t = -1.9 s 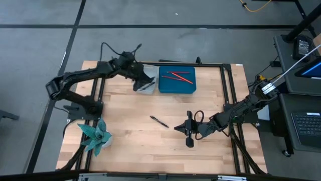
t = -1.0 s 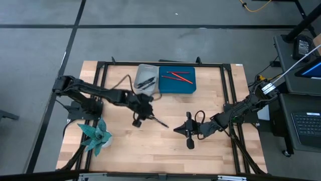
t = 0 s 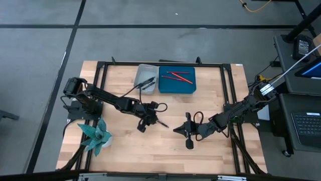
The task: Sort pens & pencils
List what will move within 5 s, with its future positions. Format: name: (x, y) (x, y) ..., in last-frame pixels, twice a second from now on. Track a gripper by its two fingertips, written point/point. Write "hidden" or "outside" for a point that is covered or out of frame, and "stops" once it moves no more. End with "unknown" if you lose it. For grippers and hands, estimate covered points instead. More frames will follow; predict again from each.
black pen: (160, 122) (160, 122) (160, 122) (160, 123) (157, 123) (156, 120) (151, 117) (144, 111) (141, 101) (141, 90) (142, 84)
robot's left gripper: (158, 120)/(156, 122) (160, 120)/(158, 123) (161, 121)/(160, 123) (158, 122)/(156, 125) (157, 124)/(157, 124) (156, 119)/(156, 120) (151, 116)/(151, 116) (145, 113)/(145, 114) (146, 101)/(146, 102) (144, 90)/(144, 91) (143, 84)/(144, 84)

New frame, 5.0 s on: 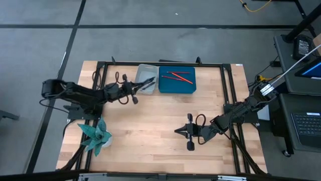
black pen: (142, 84) (146, 78) (147, 78) (147, 80) (146, 83) stops
robot's left gripper: (143, 84)/(144, 84) (148, 77)/(149, 77) (148, 78)/(148, 78) (146, 81)/(146, 81) (145, 83)/(146, 84) (145, 82)/(146, 84) (145, 86)/(145, 89) (124, 94)/(124, 97) (123, 107)/(123, 110) (123, 122)/(121, 125) (124, 124)/(123, 127)
robot's right gripper: (175, 132)/(175, 131) (175, 132)/(175, 131) (175, 132)/(175, 131) (175, 132)/(175, 131) (175, 132)/(175, 132) (175, 132)/(175, 132) (179, 127)/(179, 126) (198, 119)/(198, 119) (202, 121)/(202, 121) (197, 127)/(197, 126) (194, 134)/(194, 133)

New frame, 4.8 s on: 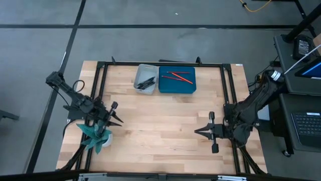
robot's right gripper: (195, 132)/(195, 131) (198, 134)/(198, 133) (208, 120)/(208, 119) (214, 131)/(213, 131) (209, 130)/(208, 130) (207, 127)/(207, 127) (204, 116)/(204, 116) (204, 110)/(204, 110) stops

